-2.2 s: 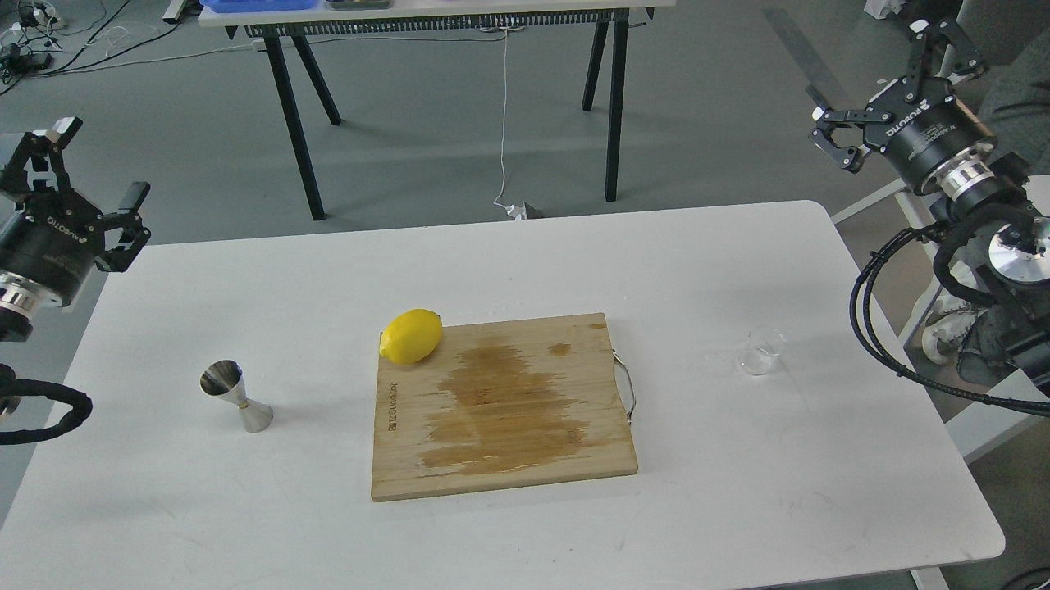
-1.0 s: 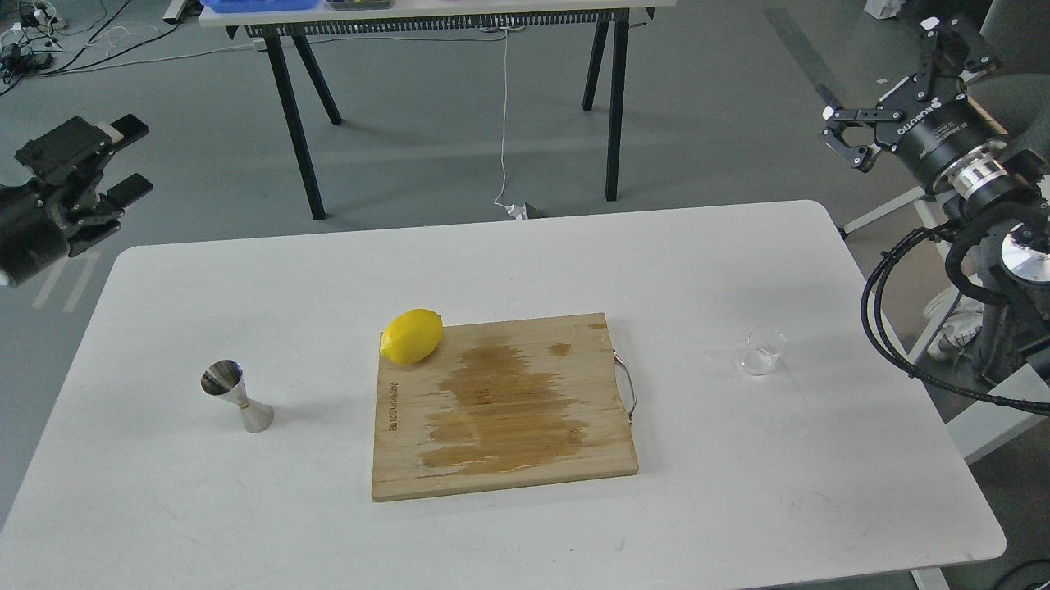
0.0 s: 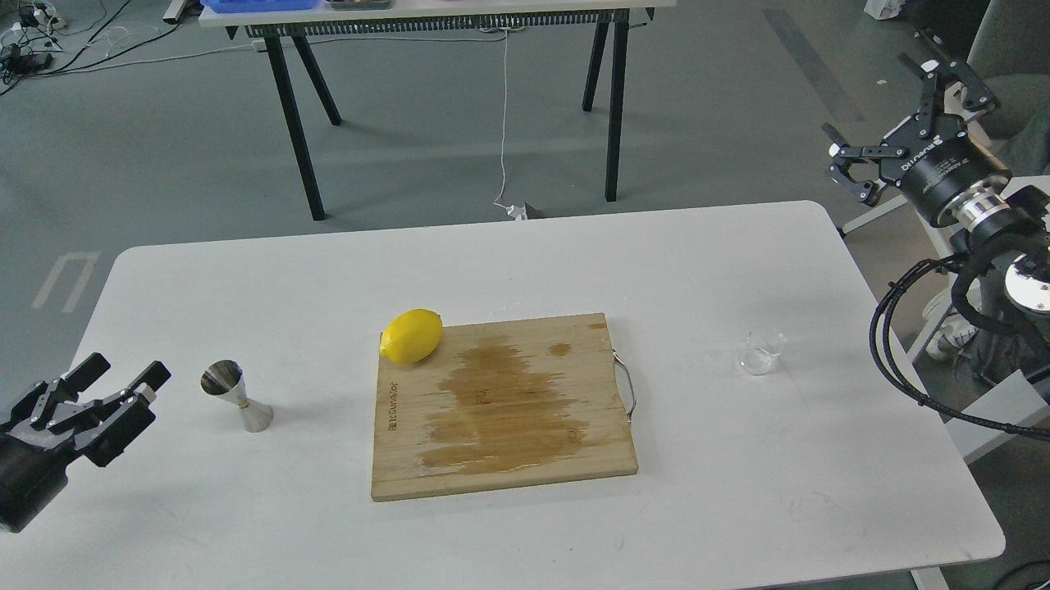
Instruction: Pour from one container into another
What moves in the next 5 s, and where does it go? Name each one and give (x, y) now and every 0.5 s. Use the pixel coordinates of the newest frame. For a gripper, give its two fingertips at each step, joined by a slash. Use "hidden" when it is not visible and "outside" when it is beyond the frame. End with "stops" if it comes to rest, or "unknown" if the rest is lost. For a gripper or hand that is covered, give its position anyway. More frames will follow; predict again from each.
steel jigger: (238, 397) (238, 397) (238, 397) (238, 397) (241, 396) (248, 393) (254, 388) (235, 332) (327, 266) (438, 246) (459, 295)
robot's left gripper: (160, 360)/(100, 351) (215, 430)/(159, 427) (243, 407)/(189, 408) (253, 395)/(200, 398) (283, 385)/(232, 388) (300, 371)/(255, 372) (276, 366)/(274, 366) (266, 332)/(264, 332) (292, 166)/(289, 166) (493, 243)/(491, 242) (534, 320)/(531, 319)
robot's right gripper: (903, 49)/(831, 112) (900, 50)/(828, 113) (902, 49)/(830, 113) (899, 51)/(827, 114) (899, 52)/(828, 115) (897, 56)/(827, 119) (895, 63)/(825, 125) (897, 64)/(826, 125) (925, 79)/(855, 138) (911, 94)/(847, 152) (906, 95)/(842, 153)

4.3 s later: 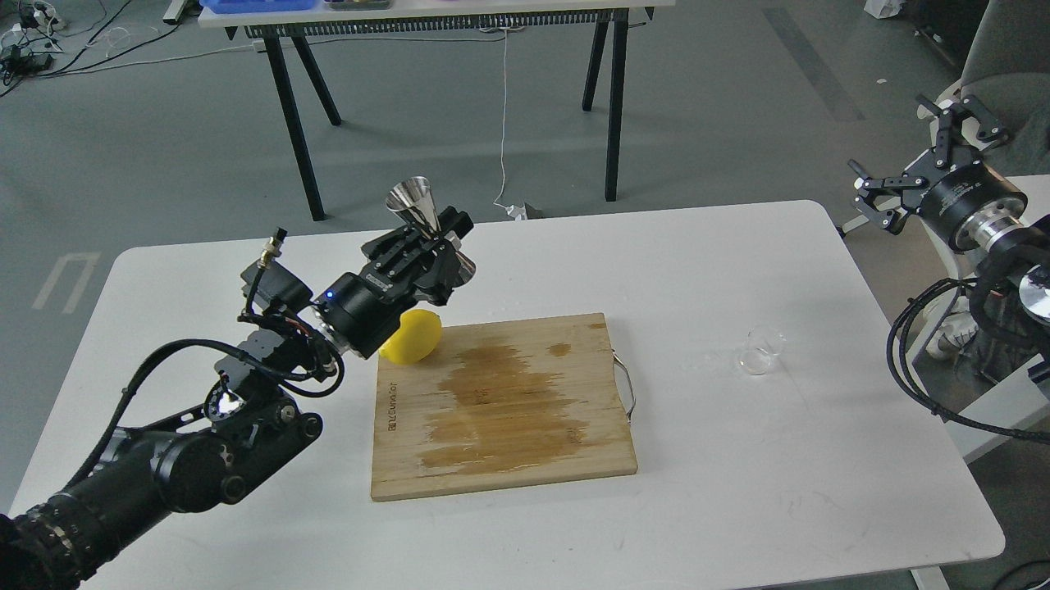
steel jigger: (431, 231) (453, 280) (474, 329) (486, 356) (487, 366) (491, 379) stops
robot's left gripper: (448, 204)/(445, 203) (555, 311)/(552, 309) (510, 342)/(507, 340) (511, 344)/(496, 336) (513, 346)/(495, 337) (521, 358)/(483, 338) (510, 375)/(465, 353) (502, 404)/(458, 383) (519, 402)/(474, 380) (469, 395)/(425, 372) (292, 250)/(248, 251)
robot's right gripper: (922, 90)/(856, 149) (908, 95)/(844, 153) (906, 94)/(842, 153) (903, 95)/(840, 153) (900, 95)/(837, 153) (900, 97)/(837, 155) (898, 106)/(836, 163) (880, 117)/(820, 173) (881, 120)/(820, 175) (880, 118)/(819, 173) (870, 111)/(809, 167)

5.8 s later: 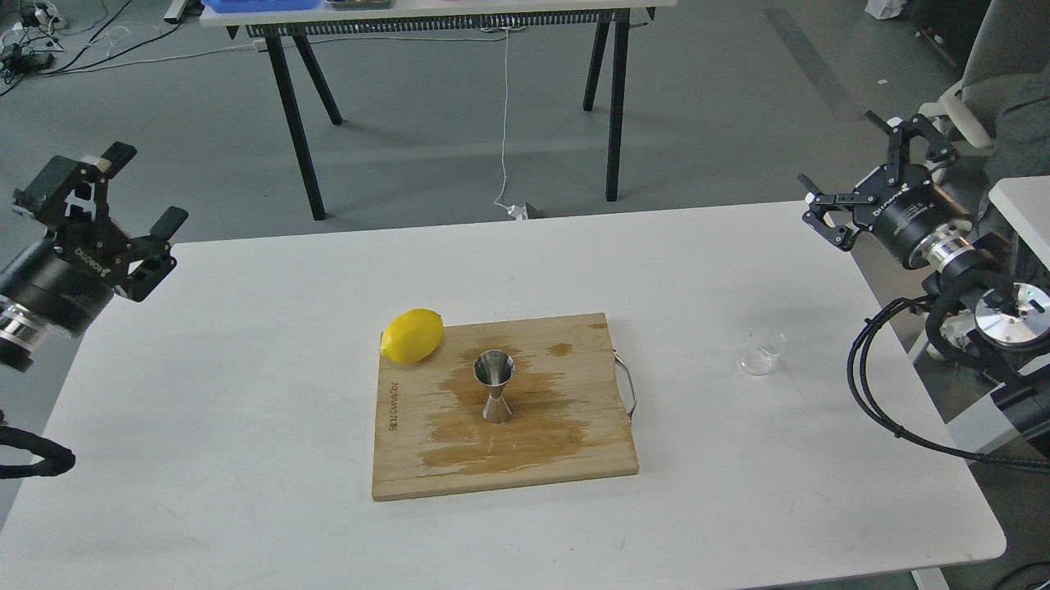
robot's left gripper: (140, 150)/(183, 209) (159, 148)/(203, 206) (181, 174)/(223, 231) (196, 188)/(237, 243) (203, 202)/(242, 256) (207, 204)/(246, 258) (205, 208)/(243, 262) (204, 217)/(242, 270) (203, 220)/(240, 273) (199, 225)/(237, 278) (196, 228)/(233, 280)
robot's right gripper: (871, 107)/(807, 163) (875, 117)/(811, 173) (1035, 138)/(942, 154) (968, 308)/(897, 317) (881, 349)/(821, 371) (823, 348)/(768, 371) (809, 337)/(755, 359) (812, 320)/(757, 343) (790, 321)/(738, 344) (780, 322)/(741, 340) (765, 324)/(745, 334)

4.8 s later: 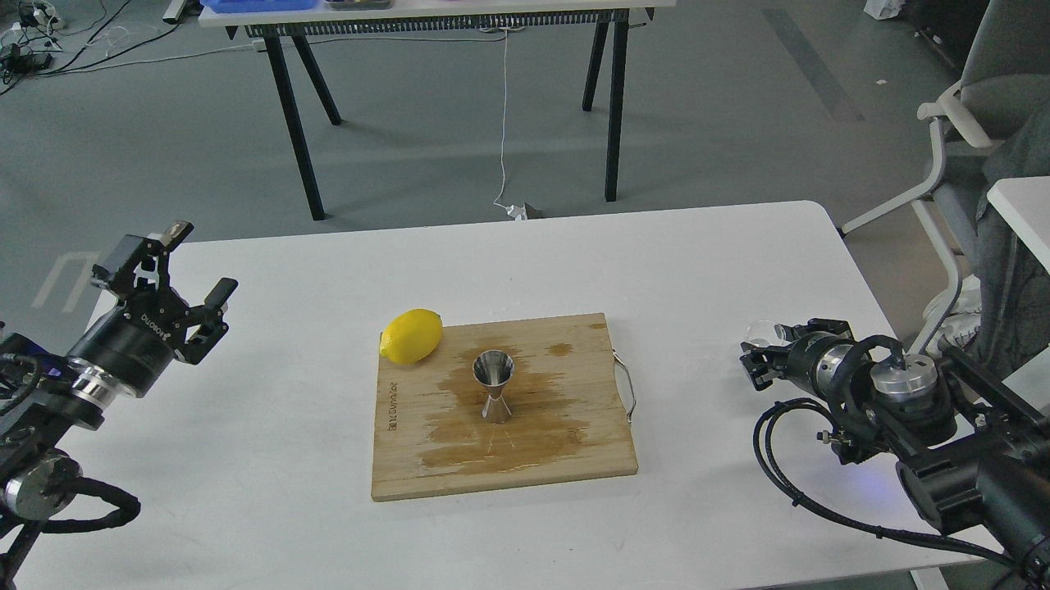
small clear glass cup: (761, 346) (742, 326) (716, 306) (656, 270) (567, 249) (503, 278) (493, 287) (499, 311) (490, 313) (486, 325) (481, 327)
robot's left gripper: (197, 227)/(234, 280) (196, 228)/(233, 280) (205, 232)/(241, 285) (213, 233)/(248, 286) stops
robot's right gripper: (771, 323)/(745, 336) (758, 327)/(739, 338) (744, 306)/(725, 317) (659, 249)/(645, 269) (548, 222)/(544, 249) (501, 262)/(507, 289) (490, 258)/(503, 282) (496, 286)/(513, 304) (482, 285)/(501, 300) (482, 313)/(502, 322) (478, 316)/(498, 322)

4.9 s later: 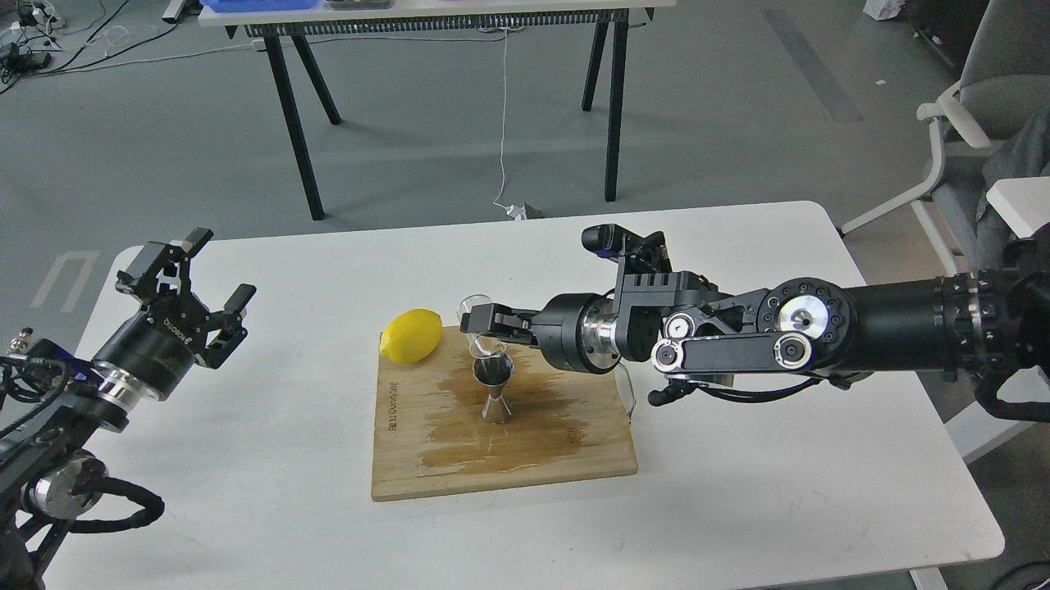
small clear glass cup: (482, 326) (473, 331) (477, 342) (476, 340) (476, 332) (494, 306) (653, 217) (824, 303) (798, 331) (791, 346) (792, 352)
robot's right gripper: (479, 316)/(500, 322) (470, 321)/(491, 327) (476, 334)/(496, 335) (476, 336)/(495, 334) (474, 328)/(493, 327) (477, 298)/(495, 301) (647, 181)/(637, 205) (834, 281)/(810, 288) (803, 318)/(780, 321) (795, 334)/(771, 337) (800, 339)/(772, 343)

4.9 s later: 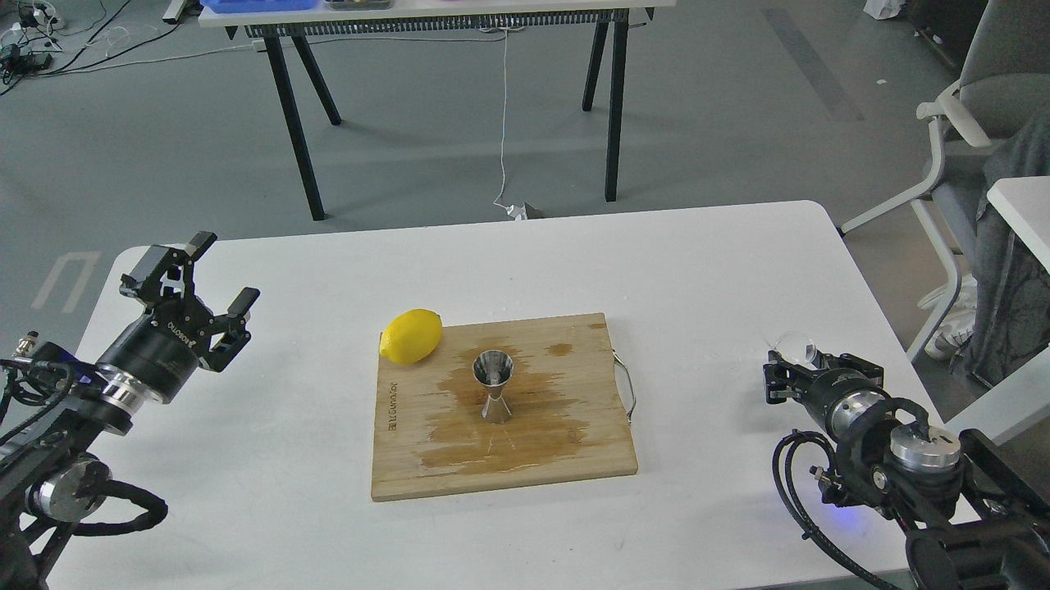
robot's right gripper: (800, 340)/(772, 343) (797, 340)/(765, 344) (801, 342)/(764, 346) (803, 342)/(759, 347) (811, 343)/(754, 350) (807, 345)/(747, 351) (808, 345)/(747, 351) (807, 345)/(749, 351) (781, 340)/(764, 342) (800, 341)/(752, 347) (809, 341)/(749, 348)

